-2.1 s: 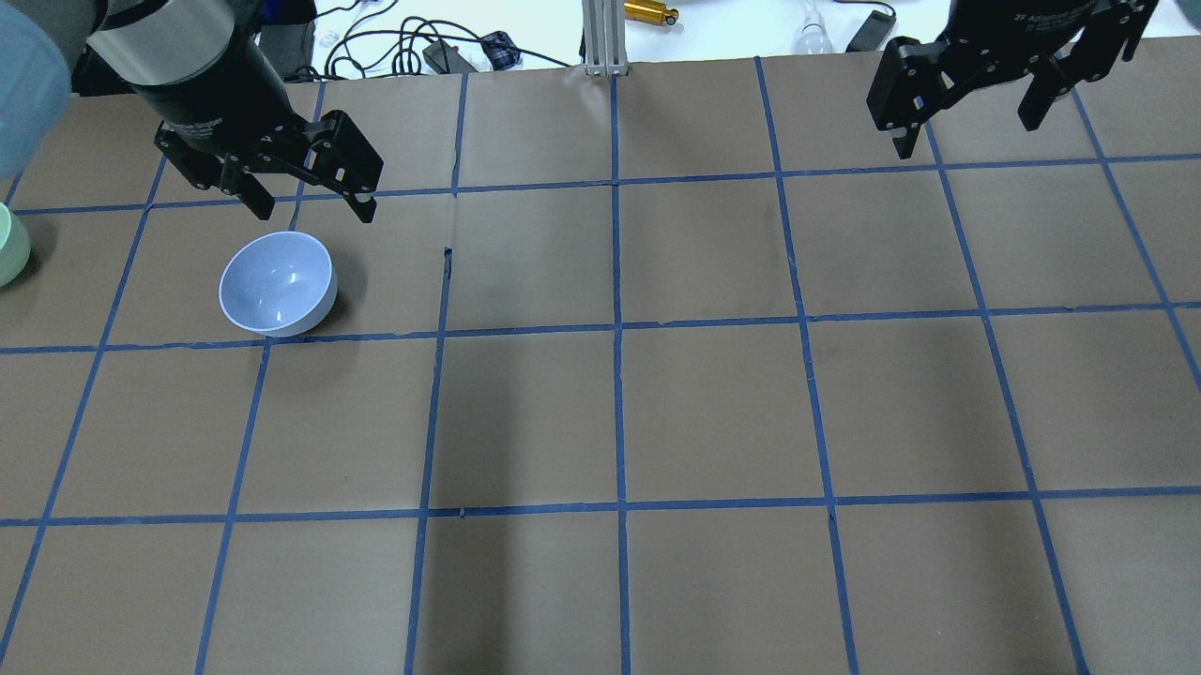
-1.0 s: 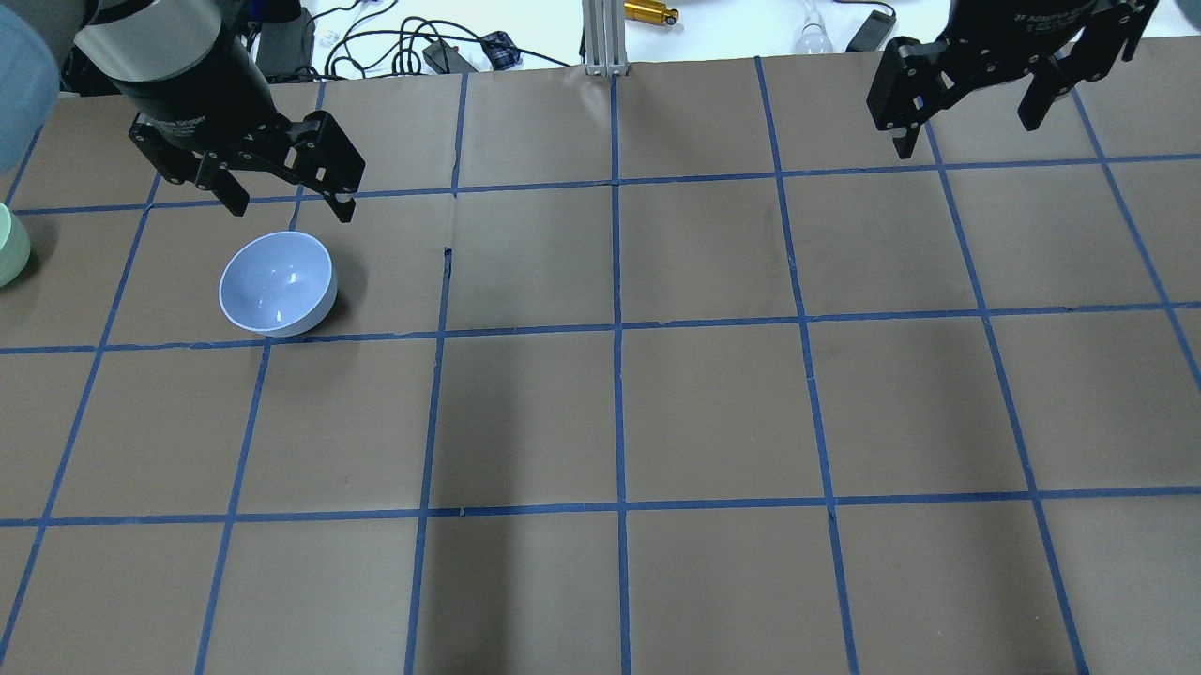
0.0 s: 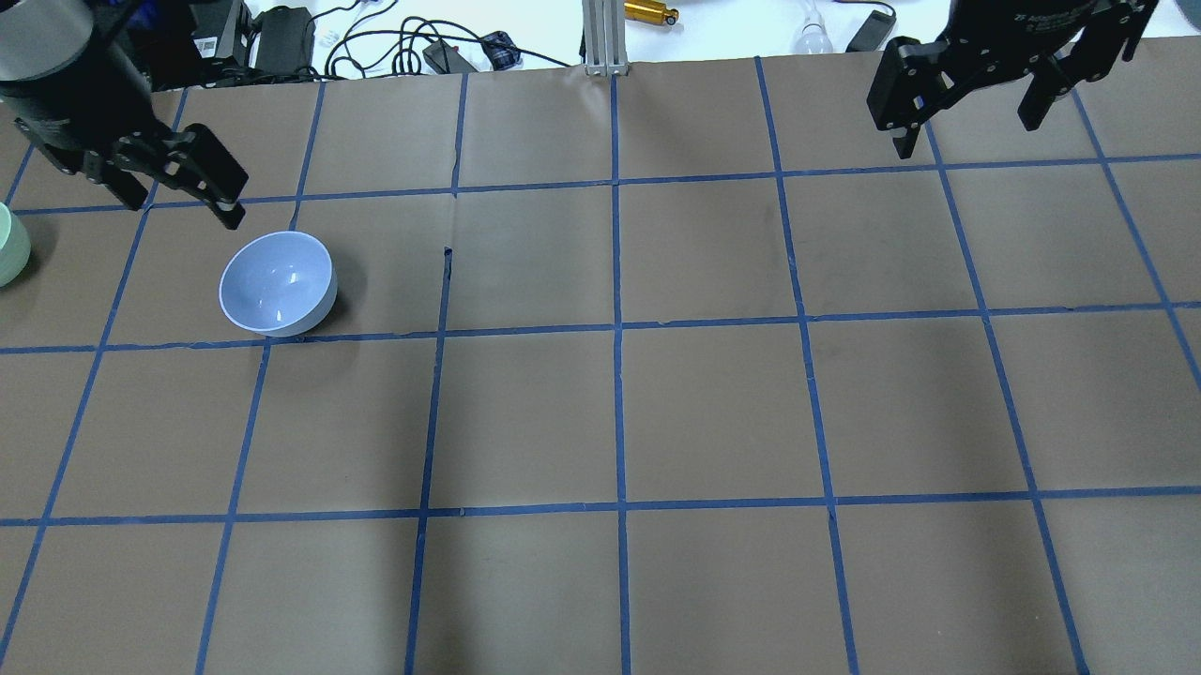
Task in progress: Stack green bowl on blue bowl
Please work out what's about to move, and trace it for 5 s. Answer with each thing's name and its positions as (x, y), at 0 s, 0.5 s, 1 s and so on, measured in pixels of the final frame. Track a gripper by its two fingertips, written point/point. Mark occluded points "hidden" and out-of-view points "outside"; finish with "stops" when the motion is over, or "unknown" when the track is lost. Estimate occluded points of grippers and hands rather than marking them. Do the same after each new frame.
left gripper: (137, 206)/(235, 227) (19, 226)/(113, 247) outside outside outside outside outside outside outside outside outside

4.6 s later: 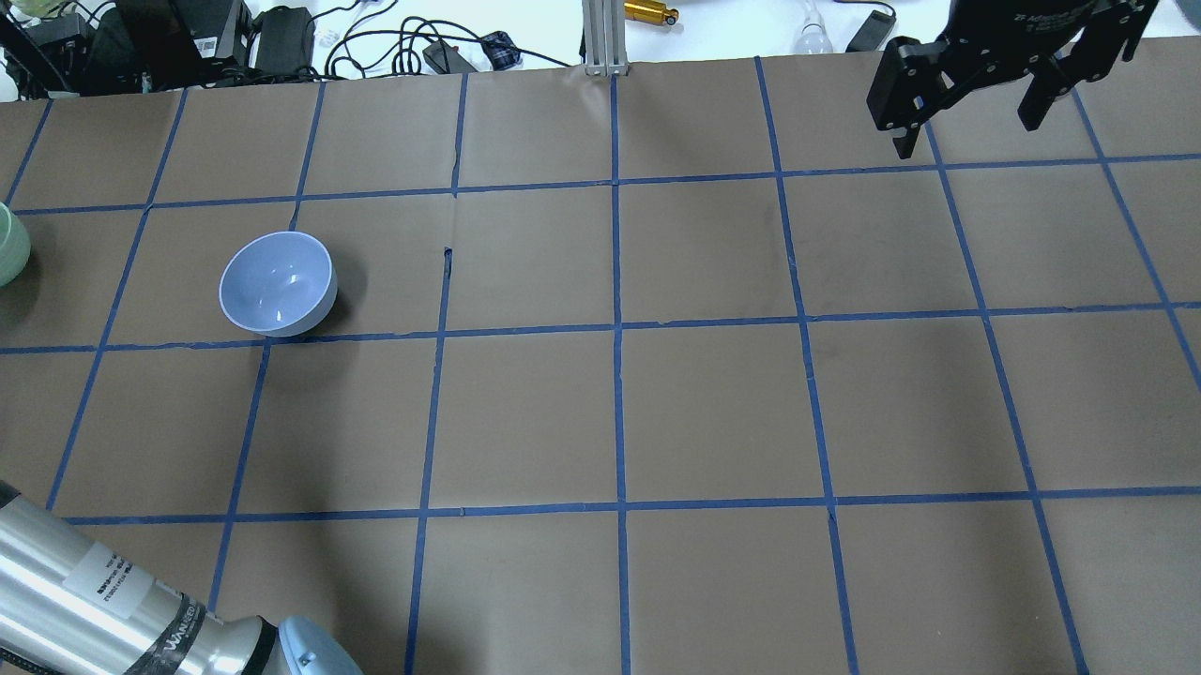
green bowl: (6, 246) (6, 246) (6, 246) (5, 247) (4, 248) (4, 249) (4, 249) (3, 246) (12, 221) (39, 180) (132, 176)
left gripper: outside outside outside outside outside outside outside outside outside (9, 203)/(24, 227) (98, 206)/(113, 231)

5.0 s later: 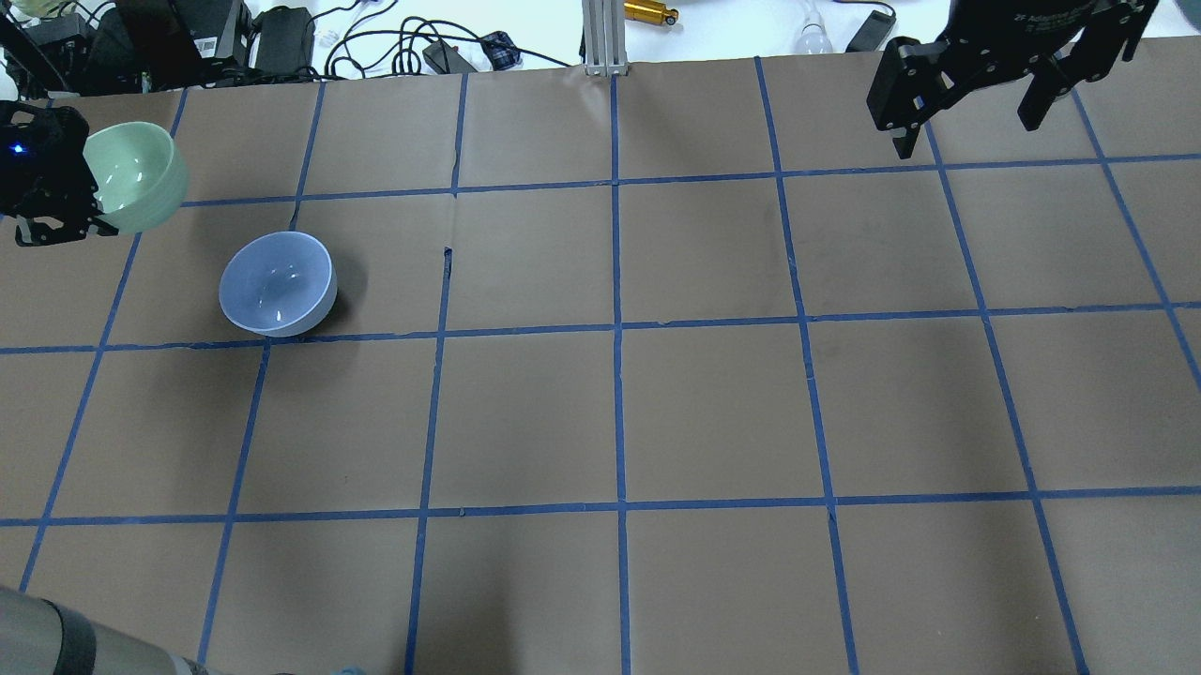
green bowl: (133, 176) (206, 226) (244, 245) (260, 244) (267, 255) (270, 277) stops
left gripper: (99, 206)/(114, 231) (171, 257)/(183, 280) (210, 277)/(221, 300) (228, 277)/(239, 300) (236, 281)/(243, 307) (243, 247)/(234, 315) (261, 178)/(262, 288) (274, 181)/(317, 257) (269, 212)/(356, 240) (273, 230)/(378, 232) (263, 229)/(372, 231)

